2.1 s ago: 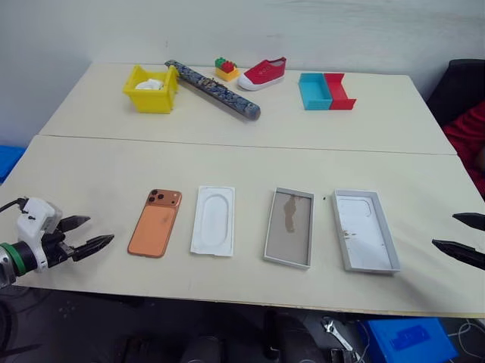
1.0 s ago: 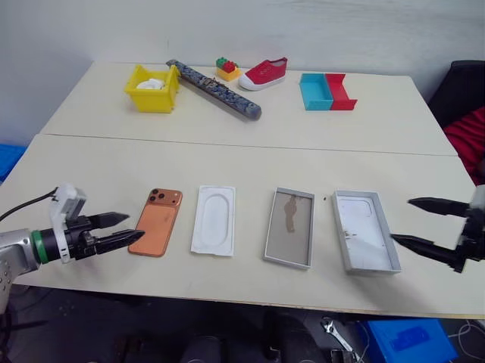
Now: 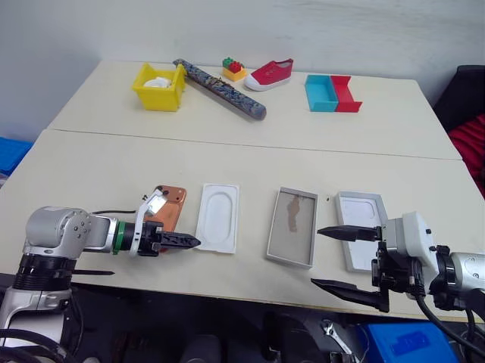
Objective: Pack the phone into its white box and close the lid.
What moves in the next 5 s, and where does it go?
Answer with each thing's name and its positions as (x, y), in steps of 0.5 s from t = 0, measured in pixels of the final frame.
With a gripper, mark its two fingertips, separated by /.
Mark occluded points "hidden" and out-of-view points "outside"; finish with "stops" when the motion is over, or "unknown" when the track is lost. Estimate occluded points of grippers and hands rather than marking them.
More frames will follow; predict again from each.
white insert tray: (217, 218) (223, 218) (231, 216) (231, 210) (235, 204) (258, 213) (289, 222) (306, 229) (313, 239) (309, 239) (306, 240)
white box base with brown interior: (293, 228) (297, 228) (296, 228) (294, 227) (294, 228) (298, 236) (308, 242) (310, 242) (308, 241) stops
left gripper: (201, 243)/(196, 244) (211, 242)/(206, 243) (215, 238)/(213, 239) (212, 232)/(211, 233) (213, 225)/(211, 227) (234, 233)/(232, 235) (264, 240)/(261, 241) (281, 246)/(279, 247) (292, 254)/(289, 254) (295, 252)/(292, 252) (290, 244)/(286, 245)
right gripper: (311, 280)/(317, 231) (312, 279)/(319, 231) (312, 279)/(320, 231) (302, 271)/(308, 235) (288, 264)/(292, 246) (294, 276)/(295, 269) (307, 294)/(310, 266) (334, 296)/(346, 250) (354, 284)/(372, 243) (350, 281)/(369, 240) (344, 278)/(361, 236)

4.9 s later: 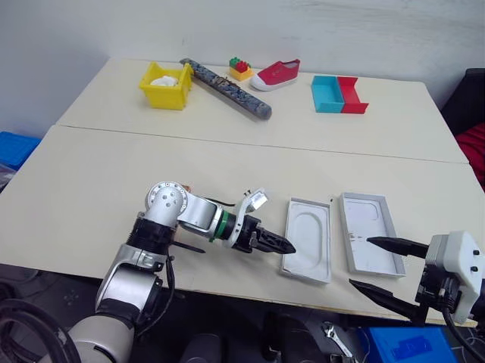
orange phone: (164, 216) (160, 216) (160, 214) (174, 214) (205, 214) (211, 216) (214, 214) (213, 213) (209, 209) (223, 209) (287, 220)
white insert tray: (307, 240) (304, 238) (306, 238) (315, 240) (321, 242) (320, 244) (321, 246) (321, 245) (317, 244) (313, 243) (319, 245)
white box base with brown interior: (307, 240) (304, 239) (306, 239) (315, 241) (321, 243) (320, 245) (321, 247) (321, 246) (317, 245) (313, 244) (319, 246)
white box lid with phone picture: (372, 234) (367, 231) (370, 233) (379, 235) (386, 237) (385, 240) (387, 242) (387, 242) (384, 241) (380, 240) (387, 243)
left gripper: (296, 250)/(293, 252) (266, 217)/(261, 219) (152, 220)/(146, 222) (168, 221)/(160, 225) (200, 225)/(191, 228) (206, 222)/(195, 225) (216, 224)/(205, 227) (221, 221)/(211, 225) (224, 225)/(216, 228) (232, 235)/(228, 237) (294, 251)/(290, 252)
right gripper: (349, 280)/(367, 239) (327, 268)/(339, 226) (261, 234)/(261, 231) (239, 238)/(239, 236) (223, 238)/(224, 236) (225, 230)/(226, 228) (227, 228)/(228, 226) (227, 227)/(227, 225) (227, 221)/(227, 218) (252, 221)/(255, 211) (336, 268)/(353, 227)

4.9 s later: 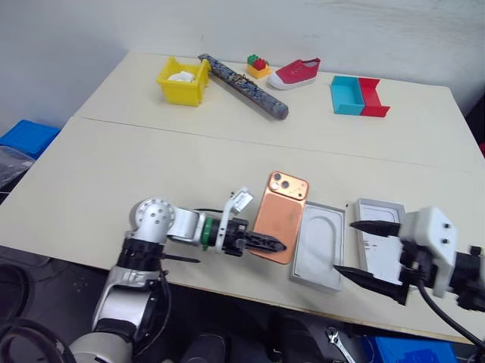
orange phone: (280, 217) (318, 232) (318, 236) (318, 239) (321, 242) (329, 244) (322, 244) stops
white box lid with phone picture: (386, 242) (391, 246) (391, 246) (391, 246) (391, 246) (390, 245) (387, 243) (386, 243) (383, 242) (377, 240) (375, 234)
left gripper: (286, 248)/(282, 250) (326, 262)/(321, 264) (332, 271)/(326, 271) (339, 279)/(330, 279) (342, 285)/(333, 285) (333, 282)/(327, 282) (307, 264)/(301, 259) (279, 241)/(279, 212) (269, 230)/(271, 191) (271, 231)/(273, 194) (273, 232)/(275, 194)
right gripper: (333, 266)/(349, 225) (346, 277)/(369, 238) (342, 273)/(366, 235) (339, 269)/(364, 232) (336, 267)/(361, 230) (338, 264)/(363, 229) (339, 262)/(361, 232) (342, 248)/(350, 237) (345, 239)/(348, 238) (351, 241)/(353, 239) (351, 238)/(354, 237)

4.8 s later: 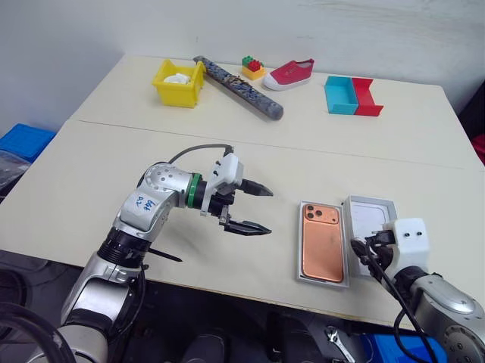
white box base with brown interior: (322, 244) (322, 244) (322, 244) (323, 244) (324, 244) (324, 245) (326, 246) (328, 248) (331, 248) (334, 249) (336, 249)
white box lid with phone picture: (375, 239) (374, 227) (373, 216) (312, 218) (288, 220) (294, 225) (310, 233) (323, 239) (330, 243) (336, 245) (337, 244)
left gripper: (272, 231)/(274, 194) (274, 232)/(276, 195) (277, 233)/(278, 195) (272, 233)/(275, 195) (266, 231)/(268, 205) (278, 227)/(278, 224) (298, 230)/(298, 227) (310, 232)/(309, 229) (309, 232)/(308, 230) (309, 232)/(308, 230) (316, 229)/(315, 227)
right gripper: (350, 241)/(353, 240) (351, 234)/(355, 233) (352, 226)/(356, 225) (302, 219)/(306, 219) (282, 213)/(286, 214) (292, 224)/(297, 224) (327, 251)/(336, 248) (344, 272)/(353, 266) (334, 283)/(338, 278) (328, 291)/(330, 288) (336, 273)/(338, 270)

